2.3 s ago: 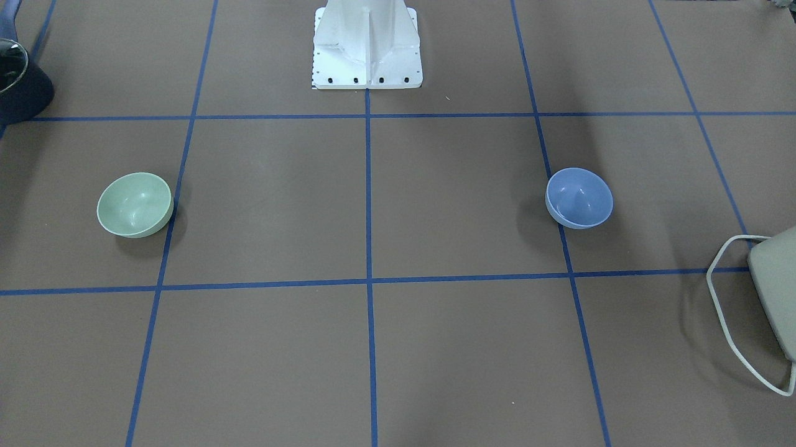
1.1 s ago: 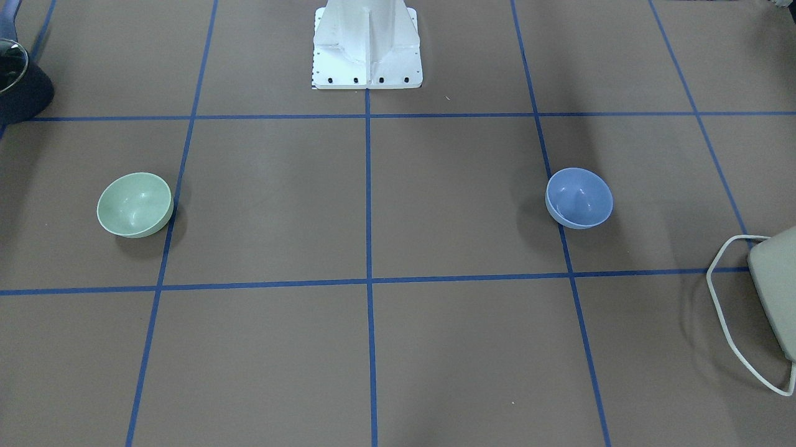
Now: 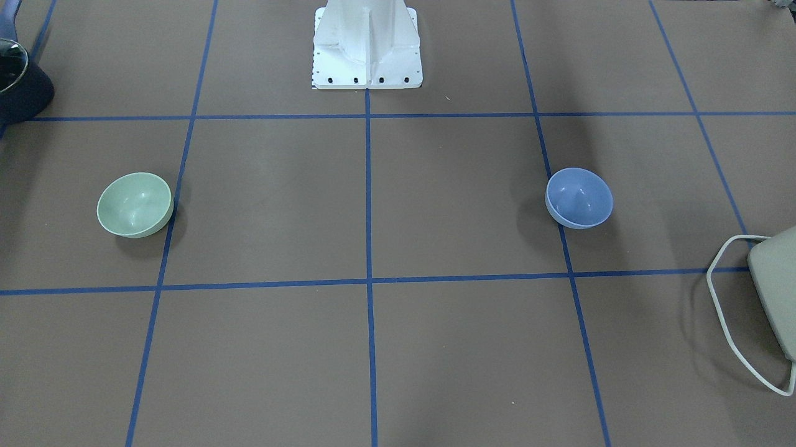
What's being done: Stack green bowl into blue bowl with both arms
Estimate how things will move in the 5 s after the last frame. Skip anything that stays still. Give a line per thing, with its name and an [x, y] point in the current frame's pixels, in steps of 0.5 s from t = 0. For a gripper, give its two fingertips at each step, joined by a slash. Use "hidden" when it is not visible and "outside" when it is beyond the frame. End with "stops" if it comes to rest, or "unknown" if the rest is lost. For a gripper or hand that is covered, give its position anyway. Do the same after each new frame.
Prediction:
blue bowl: [580, 199] [580, 199] [580, 199] [580, 199] [576, 199] [568, 201] [560, 203] [521, 204] [434, 205] [383, 205] [372, 204]
right gripper: outside [787, 173]/[795, 179] [710, 201]/[742, 207] [645, 218]/[689, 224] [614, 219]/[652, 224] [603, 216]/[628, 221] [592, 213]/[605, 217] [552, 211]/[557, 214] [465, 209]/[470, 213] [413, 206]/[425, 211] [401, 200]/[427, 207]

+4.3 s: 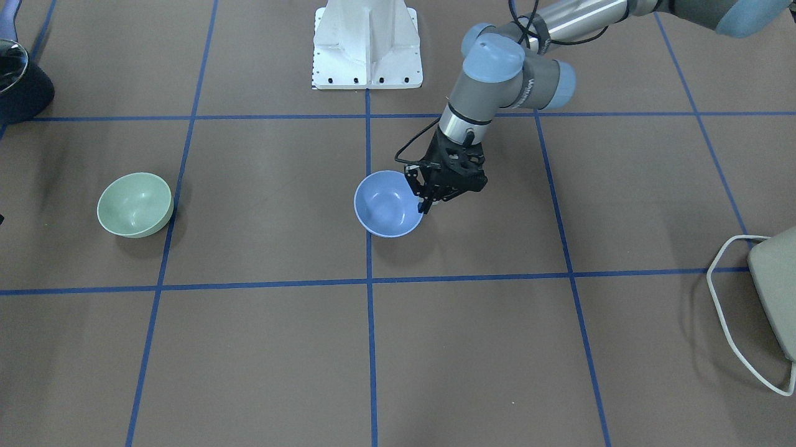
blue bowl: [388, 205] [377, 204] [366, 204] [355, 204] stops
green bowl: [134, 205] [134, 205] [134, 205] [134, 205] [134, 205] [134, 205] [136, 204] [138, 203] [142, 202] [205, 200] [268, 197]
left gripper: outside outside outside outside outside outside [66, 218]/[22, 224] [88, 212]/[64, 216] [112, 206]/[106, 209] [174, 201]/[168, 204] [237, 196]/[230, 200]
right gripper: [419, 209]/[424, 212] [406, 202]/[426, 209] [394, 196]/[427, 205] [381, 190]/[429, 201] outside outside outside outside outside outside outside

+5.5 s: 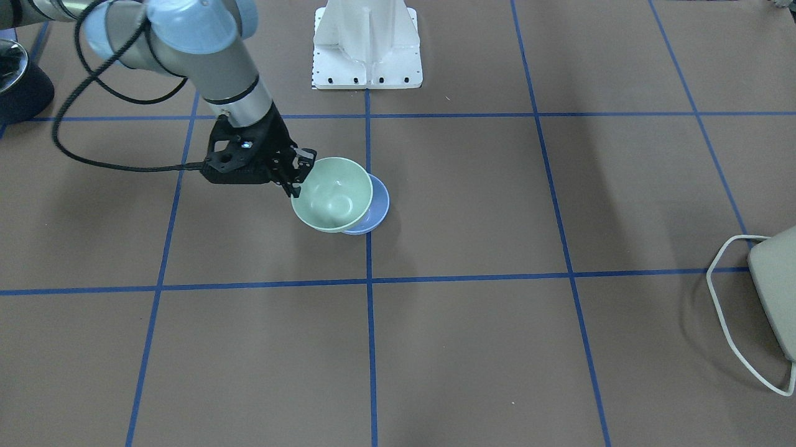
green bowl: [332, 195] [346, 194] [358, 193] [356, 196] stops
left gripper: [300, 191]/[294, 196] [315, 189]/[310, 194] [329, 187]/[324, 192] [328, 192]/[322, 196] [325, 198]/[315, 202] [316, 212]/[286, 214] [308, 226]/[257, 226] [174, 248]/[113, 253] [73, 263]/[6, 272] outside outside

